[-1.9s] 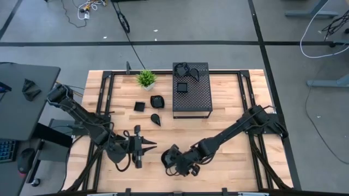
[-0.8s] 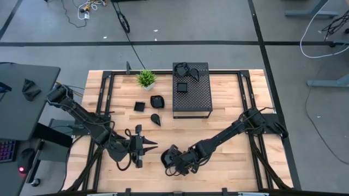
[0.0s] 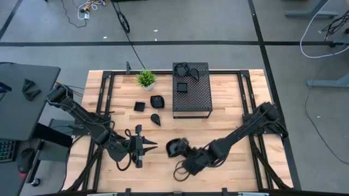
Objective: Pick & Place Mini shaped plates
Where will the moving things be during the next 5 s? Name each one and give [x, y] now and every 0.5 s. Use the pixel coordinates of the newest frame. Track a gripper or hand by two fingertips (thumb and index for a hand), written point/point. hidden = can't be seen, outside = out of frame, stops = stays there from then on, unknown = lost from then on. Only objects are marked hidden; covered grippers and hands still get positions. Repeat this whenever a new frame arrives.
black rounded square dish: [174, 148] [180, 97] [180, 68] stops
human hand: outside outside [216, 195]/[216, 192] [210, 195]/[208, 189] [210, 194]/[207, 186] [214, 195]/[209, 183] [217, 195]/[213, 185] [220, 195]/[215, 186] outside outside outside
robot's left gripper: [158, 144]/[158, 147] [158, 143]/[158, 146] [159, 141]/[159, 144] [159, 141]/[159, 143] [159, 141]/[160, 143] [159, 141]/[160, 143] [159, 141]/[160, 143] [159, 141]/[160, 143] [160, 140]/[160, 143] [160, 140]/[160, 143] [155, 151]/[155, 153]
robot's right gripper: [180, 153]/[180, 153] [185, 104]/[185, 104] [184, 74]/[184, 74] [185, 74]/[185, 74] [186, 74]/[186, 74] [188, 72]/[188, 69] [189, 71]/[189, 69] [190, 69]/[190, 69] [188, 70]/[188, 70] [186, 70]/[186, 70] [176, 116]/[176, 116]

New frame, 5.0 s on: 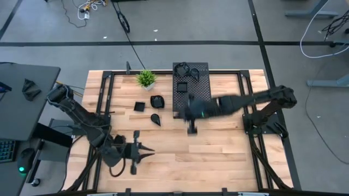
robot's left gripper: [155, 151]/[155, 153] [146, 155]/[146, 157] [138, 156]/[137, 162] [132, 161]/[127, 171] [143, 161]/[136, 169] [141, 155]/[131, 161] [140, 151]/[131, 157] [133, 152]/[125, 159] [136, 170]/[130, 178] [144, 166]/[139, 174] [134, 157]/[128, 168]
robot's right gripper: [176, 116]/[176, 116] [180, 152]/[180, 152] [183, 142]/[183, 142] [183, 141]/[183, 141] [182, 141]/[182, 140] stops

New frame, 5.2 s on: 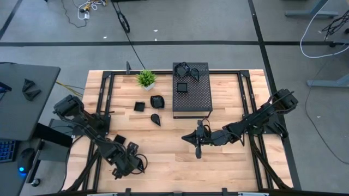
black teardrop dish: [139, 162] hidden hidden hidden [149, 158] [149, 158] [149, 158] [150, 149] [151, 146] stops
robot's left gripper: [136, 157]/[130, 168] [144, 158]/[138, 169] [151, 158]/[145, 169] [159, 156]/[154, 166] [151, 155]/[147, 166] [146, 154]/[145, 166] [144, 155]/[144, 166] [147, 149]/[149, 160] [148, 145]/[151, 156] [151, 143]/[153, 154] [147, 141]/[151, 151]

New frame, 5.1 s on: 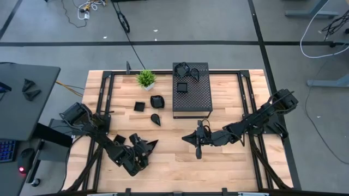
black teardrop dish: [151, 146] [152, 144] [156, 146] [167, 146] [175, 145] [178, 142] [180, 143] [181, 143] [182, 142] [181, 142] [185, 126]
robot's left gripper: [147, 141]/[151, 151] [148, 141]/[151, 149] [153, 143]/[155, 152] [164, 142]/[164, 151] [172, 139]/[170, 148] [175, 137]/[173, 146] [179, 137]/[177, 147] [180, 137]/[178, 147] [180, 137]/[178, 147] [178, 131]/[176, 144] [153, 114]/[158, 126]
robot's right gripper: [182, 139]/[182, 139] [182, 139]/[182, 139] [182, 139]/[182, 139] [182, 143]/[182, 141] [183, 149]/[183, 138] [181, 149]/[181, 137] [179, 148]/[179, 136] [180, 148]/[180, 137] [180, 146]/[180, 139] [181, 146]/[182, 140] [185, 131]/[187, 125]

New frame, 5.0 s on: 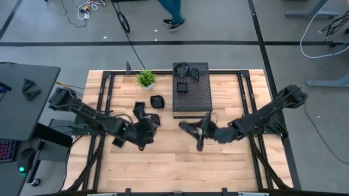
black teardrop dish: [185, 126] [196, 87] [195, 77] [194, 75] stops
robot's right gripper: [185, 131]/[187, 125] [194, 90]/[198, 87] [192, 78]/[197, 76] [192, 78]/[197, 76] [191, 76]/[197, 74] [193, 76]/[199, 74] [192, 76]/[200, 72] [190, 75]/[194, 73] [191, 73]/[191, 72] [189, 74]/[189, 74] [193, 69]/[193, 68]

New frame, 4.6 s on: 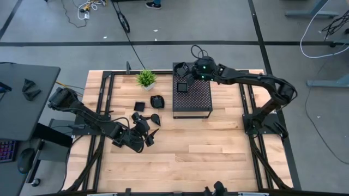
robot's right gripper: [189, 72]/[189, 72] [197, 67]/[197, 67] [201, 67]/[201, 67] [204, 70]/[204, 70] [203, 76]/[203, 76] [200, 78]/[201, 78] [200, 74]/[200, 74] [198, 69]/[198, 69] [200, 70]/[200, 70] [199, 70]/[199, 70] [196, 71]/[196, 71]

